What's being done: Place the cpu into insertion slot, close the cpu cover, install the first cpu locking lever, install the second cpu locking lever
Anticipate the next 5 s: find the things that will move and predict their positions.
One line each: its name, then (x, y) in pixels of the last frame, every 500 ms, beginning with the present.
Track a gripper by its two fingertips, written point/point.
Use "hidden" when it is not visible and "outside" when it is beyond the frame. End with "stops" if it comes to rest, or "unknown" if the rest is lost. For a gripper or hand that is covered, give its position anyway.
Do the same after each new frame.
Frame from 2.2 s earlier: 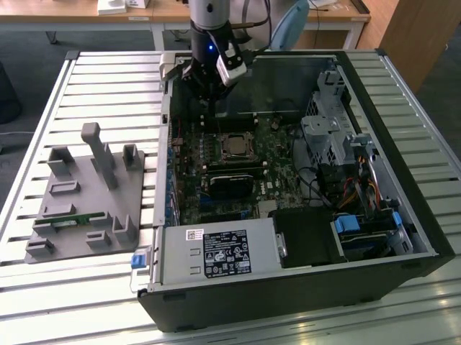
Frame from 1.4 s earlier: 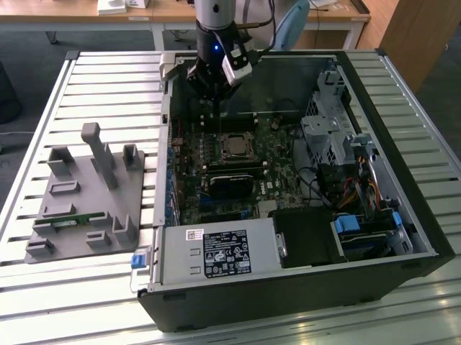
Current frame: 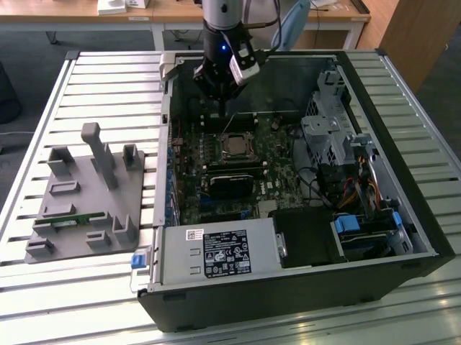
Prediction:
black robot gripper: (220, 116)/(224, 116) (222, 116)/(225, 116) (223, 115)/(227, 115) (225, 115)/(228, 115) (226, 116)/(229, 116) (226, 116)/(230, 116) (226, 116)/(230, 116) (227, 118)/(231, 118) (228, 120)/(232, 120) (230, 120)/(234, 120) (233, 120)/(236, 120)

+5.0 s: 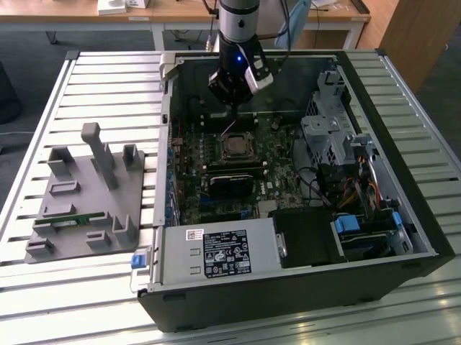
black robot gripper: (233, 120)/(236, 120) (234, 121)/(238, 121) (236, 122)/(239, 122) (237, 124)/(241, 124) (238, 127)/(242, 127) (239, 130)/(243, 130) (239, 134)/(243, 134) stops

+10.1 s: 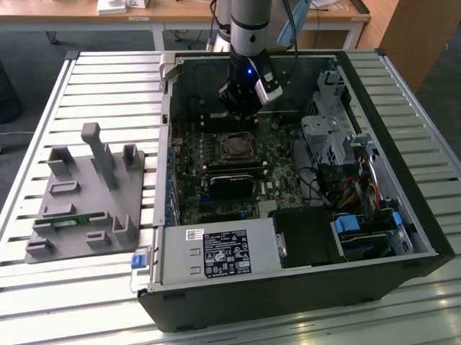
black robot gripper: (241, 132)/(245, 132) (241, 132)/(245, 132) (241, 132)/(245, 132) (241, 131)/(245, 131) (241, 125)/(245, 125) (242, 119)/(245, 119) (243, 113)/(246, 113) (243, 115)/(247, 115) (245, 119)/(248, 119) (245, 123)/(248, 123) (244, 126)/(248, 126)

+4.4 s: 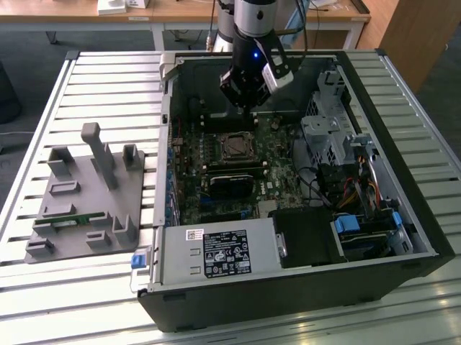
black robot gripper: (245, 122)/(249, 122) (244, 125)/(248, 125) (244, 129)/(248, 129) (244, 132)/(247, 132) (244, 135)/(247, 135) (244, 139)/(247, 139) (244, 143)/(248, 143) (245, 146)/(248, 146) (244, 149)/(248, 149) (243, 151)/(246, 151) (240, 152)/(244, 152)

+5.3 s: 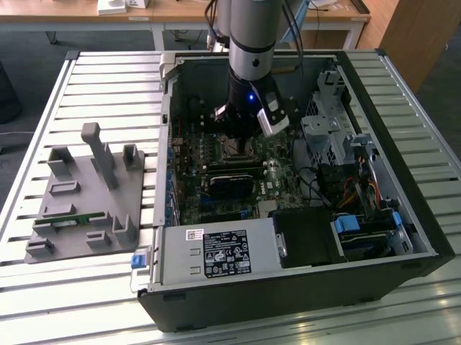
black robot gripper: (239, 153)/(243, 153) (236, 154)/(239, 154) (233, 154)/(237, 154) (232, 156)/(236, 156) (232, 157)/(235, 157) (231, 158)/(234, 158) (229, 159)/(233, 159) (227, 161)/(230, 161) (226, 163)/(229, 163) stops

